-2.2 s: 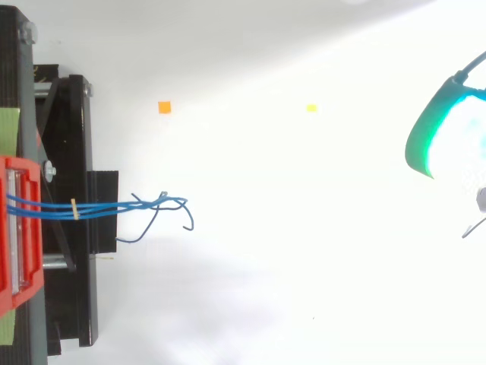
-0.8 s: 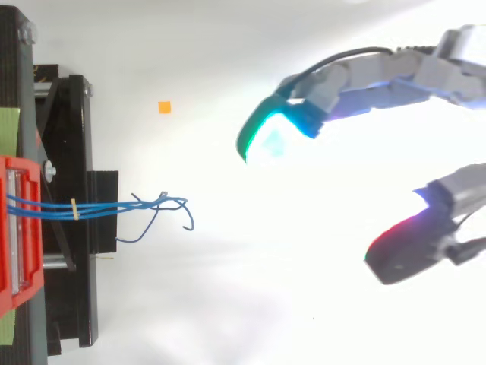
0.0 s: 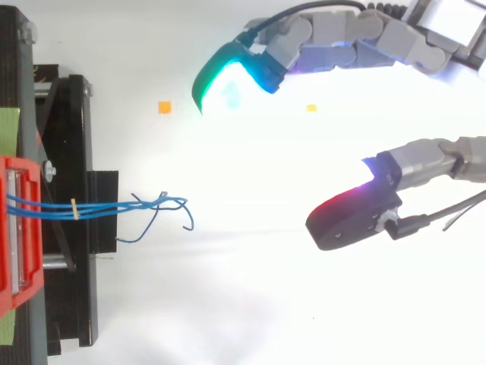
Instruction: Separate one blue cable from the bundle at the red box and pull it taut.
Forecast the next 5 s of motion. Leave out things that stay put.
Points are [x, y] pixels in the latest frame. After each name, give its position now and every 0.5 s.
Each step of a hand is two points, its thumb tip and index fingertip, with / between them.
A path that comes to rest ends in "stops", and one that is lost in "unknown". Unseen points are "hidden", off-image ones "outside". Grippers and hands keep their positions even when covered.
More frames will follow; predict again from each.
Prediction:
blue cable: [99, 204] [99, 204] [99, 204] [98, 212] [97, 220] [97, 222] [97, 222] [97, 222] [97, 222] [99, 223] [104, 226]
blue cable with tan tag: [100, 215] [100, 215] [100, 215] [100, 223] [99, 230] [98, 234] [99, 233] [99, 234] [99, 234] [101, 236] [103, 241]
blue cable with curled end: [111, 208] [111, 208] [111, 208] [110, 217] [109, 226] [109, 229] [109, 229] [109, 229] [109, 229] [111, 229] [115, 232]
robot hand with glowing fingertips: [301, 221]/[207, 116] [264, 240]/[176, 143] [220, 262]/[141, 179] [204, 267]/[124, 195] [188, 271]/[107, 212] [148, 277]/[81, 230] [135, 284]/[74, 247] [138, 291]/[77, 260] [137, 292]/[79, 265] [132, 291]/[80, 269] [115, 291]/[81, 279]

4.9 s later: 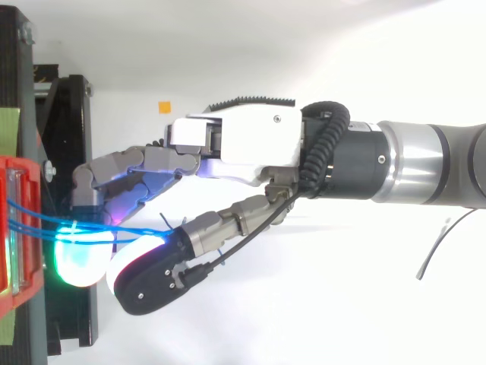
robot hand with glowing fingertips: [114, 292]/[80, 280] [118, 288]/[84, 277] [120, 278]/[84, 267] [121, 268]/[84, 258] [124, 269]/[85, 261] [127, 273]/[87, 267] [129, 264]/[89, 260] [129, 260]/[90, 256] [128, 262]/[90, 257] [126, 263]/[91, 257] [123, 263]/[93, 257]

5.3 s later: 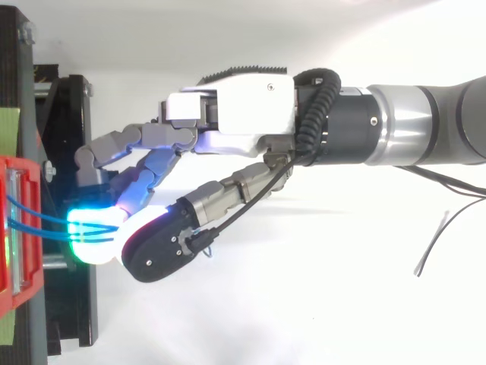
blue cable: [105, 226] [105, 226] [105, 228] [105, 232] [105, 236] [106, 236] [107, 231] [108, 230] [105, 230] [111, 227] [111, 227]
blue cable with tan tag: [102, 240] [102, 240] [102, 243] [102, 248] [102, 253] [104, 253] [105, 251] [105, 252] [102, 255] [106, 255] [106, 255]
blue cable with curled end: [115, 231] [115, 231] [115, 233] [114, 239] [114, 245] [115, 245] [118, 243] [118, 245] [115, 249] [121, 243] [120, 242]
robot hand with glowing fingertips: [121, 262]/[94, 257] [118, 259]/[94, 257] [118, 260]/[96, 259] [122, 268]/[98, 265] [126, 277]/[100, 271] [131, 281]/[100, 271] [127, 278]/[105, 270] [127, 279]/[110, 271] [141, 291]/[119, 273] [152, 299]/[125, 271] [141, 288]/[126, 270]

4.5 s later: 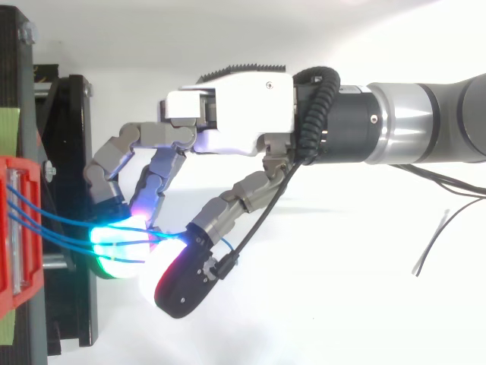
blue cable with tan tag: [106, 255] [106, 255] [105, 263] [105, 267] [105, 268] [105, 265] [105, 259] stops
blue cable with curled end: [121, 243] [120, 242] [121, 242] [121, 242] [121, 243] [120, 241] [118, 243] [116, 247] [114, 252] [112, 257] [112, 258]
robot hand with glowing fingertips: [152, 299]/[125, 271] [141, 288]/[126, 270] [153, 299]/[127, 269] [145, 287]/[126, 271] [124, 260]/[122, 273] [121, 262]/[125, 267] [131, 262]/[128, 259] [133, 256]/[127, 258] [135, 250]/[125, 256] [137, 243]/[124, 254] [139, 254]/[114, 255]

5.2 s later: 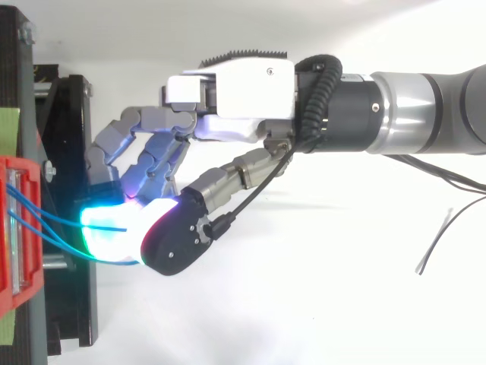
blue cable with curled end: [112, 259] [112, 260] [112, 262] [111, 269] stops
robot hand with glowing fingertips: [140, 258]/[110, 255] [137, 262]/[109, 257] [137, 262]/[107, 258] [137, 266]/[105, 265] [135, 264]/[103, 266] [134, 259]/[101, 264] [132, 256]/[100, 263] [132, 255]/[101, 262] [130, 252]/[102, 261] stops

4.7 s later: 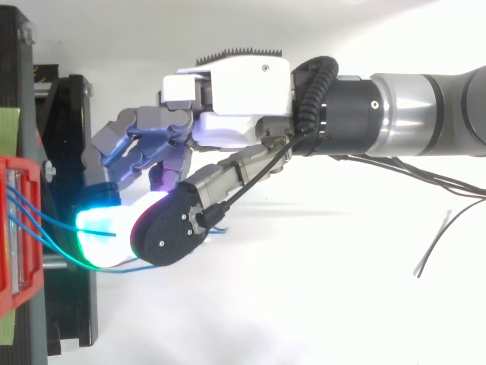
blue cable: [114, 231] [114, 211] [115, 197] [115, 185] [115, 184] [115, 184] [115, 176] [115, 167] [115, 158] [114, 161] [113, 168]
blue cable with tan tag: [100, 258] [100, 258] [99, 246] [97, 237] stops
robot hand with glowing fingertips: [129, 249]/[103, 261] [130, 251]/[105, 262] [128, 242]/[106, 249] [126, 238]/[109, 240] [125, 247]/[112, 242] [125, 245]/[110, 239] [118, 218]/[106, 228] [112, 192]/[103, 217] [102, 158]/[105, 193] [99, 153]/[102, 190] [97, 174]/[96, 199]

